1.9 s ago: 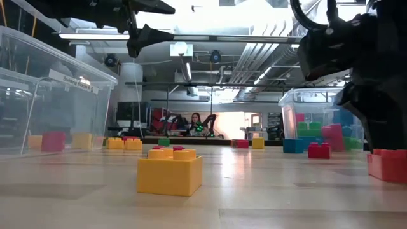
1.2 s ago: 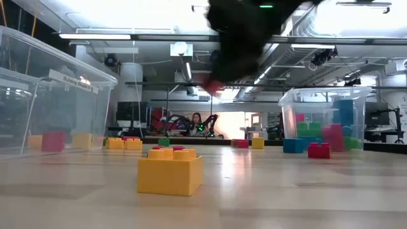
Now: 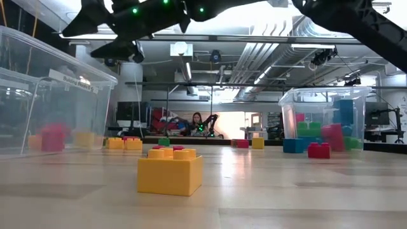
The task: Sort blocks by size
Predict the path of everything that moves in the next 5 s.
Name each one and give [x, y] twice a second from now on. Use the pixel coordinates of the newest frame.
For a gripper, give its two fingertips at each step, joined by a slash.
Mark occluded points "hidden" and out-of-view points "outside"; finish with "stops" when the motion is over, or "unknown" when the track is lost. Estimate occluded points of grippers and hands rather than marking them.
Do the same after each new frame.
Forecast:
coral red block: [54, 132] [26, 139] [3, 144] stops
crimson block: [319, 151] [319, 151] [319, 151] [319, 151] [319, 151] [318, 151] [252, 95] [138, 38] [98, 44] [65, 108] [39, 142]
robot's left gripper: outside outside outside outside [188, 10]/outside [193, 24]/outside outside outside outside outside outside
robot's right gripper: [65, 34]/[91, 54] [104, 33]/[120, 48] [195, 60]/[196, 71] [298, 86]/[311, 100] [309, 143]/[322, 142] [317, 167]/[324, 160] [237, 87]/[243, 91] [104, 15]/[114, 25] [79, 29]/[91, 40] [88, 11]/[111, 37] [174, 34]/[183, 49]

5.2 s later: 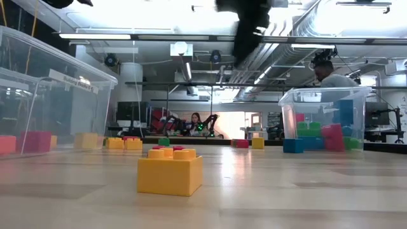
green block: [164, 142] [164, 142] [164, 142] [164, 142] [164, 142] [164, 37] [60, 24] [65, 134] [66, 141] stops
robot's left gripper: outside [156, 94]/[164, 88] [164, 126]/[167, 127] [161, 143]/[162, 145] [160, 142]/[161, 143] [164, 43]/[165, 38] [57, 25]/[59, 18] [47, 48]/[48, 33] [146, 64]/[152, 57] [144, 117]/[149, 118] [131, 137]/[136, 140]
robot's right gripper: [228, 55]/[232, 67] [258, 34]/[273, 63] [245, 23]/[262, 55] [240, 19]/[258, 52] [238, 15]/[256, 48] [241, 24]/[258, 53] [246, 33]/[264, 59] stops

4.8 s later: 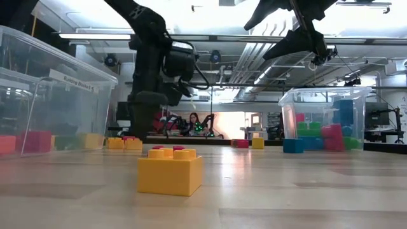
orange-yellow block: [134, 144] [137, 139] [158, 110] [146, 87] [87, 73] [40, 62] hidden hidden hidden hidden hidden
robot's left gripper: [137, 133]/[141, 136] [127, 144]/[132, 148] [134, 145]/[137, 147] [156, 44]/[159, 39] [46, 32]/[49, 29] [46, 39]/[52, 25] [123, 60]/[132, 57] [119, 118]/[118, 120] [109, 137]/[96, 141] [114, 140]/[98, 144] [118, 142]/[105, 145]
robot's right gripper: [245, 30]/[263, 58] [244, 32]/[262, 59] [243, 32]/[262, 59] [243, 32]/[261, 59] [243, 33]/[261, 58] [244, 32]/[261, 58] [237, 22]/[254, 52] [234, 20]/[252, 50] [234, 21]/[253, 50] [233, 18]/[252, 48] [232, 16]/[250, 46]

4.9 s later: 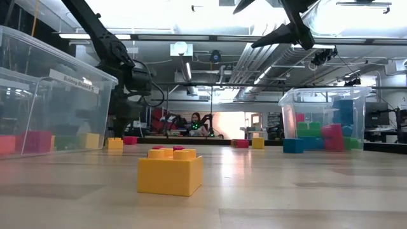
crimson block: [36, 142] [34, 141] [32, 142] [31, 142] [30, 142] [27, 142] stops
coral red block: [97, 141] [100, 142] [102, 142] [102, 142] [102, 142] [102, 142] [102, 142] [102, 142] [102, 142] [105, 142] [147, 66]
robot's left gripper: [119, 142]/[103, 145] [113, 141]/[109, 142] [155, 66]/[154, 64] [90, 10]/[83, 0] [39, 58]/[22, 46] [125, 53]/[122, 46] [111, 119]/[105, 120] [110, 132]/[95, 135] [111, 139]/[95, 143] [105, 139]/[102, 140] [151, 64]/[152, 63]

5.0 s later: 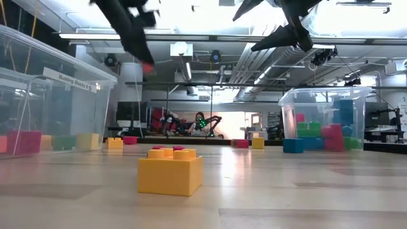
coral red block: [147, 66] [69, 29] [47, 125] hidden hidden hidden hidden hidden hidden hidden hidden
crimson block: [169, 161] [169, 161] [169, 161] [169, 161] [169, 161] [169, 161] [169, 161] [180, 161] [181, 125] [120, 42] [99, 45]
robot's left gripper: [151, 64]/[152, 63] [78, 27]/[76, 23] [56, 51]/[49, 36] outside outside outside outside outside outside outside outside
robot's right gripper: [232, 21]/[250, 49] [232, 20]/[250, 49] [230, 12]/[246, 45] outside/[198, 21] [166, 64]/[215, 96] [144, 135]/[225, 149] [138, 143]/[215, 158] [149, 174]/[222, 182] [178, 171]/[207, 173] [107, 41]/[122, 51] [93, 31]/[106, 46]

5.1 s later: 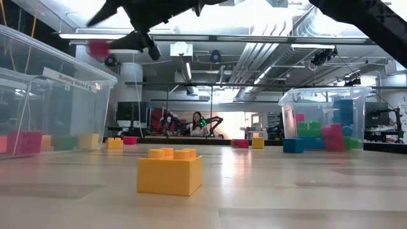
coral red block: [0, 144] [0, 144] [0, 144] [0, 144] [0, 144] [13, 145] [29, 146] [45, 147] stops
crimson block: [25, 142] [27, 142] [27, 142] [27, 142] [27, 142] [41, 143] [59, 143] [77, 143] [81, 143] stops
green block: [65, 142] [67, 142] [67, 142] [67, 142] [67, 142] [76, 143] [87, 143] [98, 144] stops
crimson block: [98, 49] [6, 139] [6, 139] [6, 139] [6, 139] [15, 139] [26, 139] [37, 139] stops
blue block: [293, 146] [293, 146] [293, 146] [293, 146] [293, 146] [293, 146] [293, 146] [293, 146] [293, 146] [279, 139] [237, 111]
clear labelled plastic bin: [48, 95] [48, 95] [48, 95] [48, 95] [49, 95] [53, 94] [58, 94] [63, 93] stops
yellow block: [88, 141] [89, 141] [89, 141] [89, 141] [89, 141] [94, 141] [101, 142] [108, 142] stops
robot's left gripper: outside outside outside [72, 41]/[70, 39] [54, 72]/[54, 72] [95, 65]/[95, 65] [69, 48]/[69, 48] [49, 36]/[49, 36] [41, 33]/[41, 33] [43, 30]/[43, 30] [64, 16]/[64, 16]
robot's right gripper: [88, 25]/[104, 45] [111, 21]/[126, 42] [220, 72]/[223, 81] [278, 62]/[292, 84] [281, 54]/[294, 78] [279, 47]/[290, 74] [284, 98]/[301, 102] [284, 137]/[304, 131] [280, 149]/[300, 145] [283, 149]/[295, 146] [207, 88]/[214, 92]

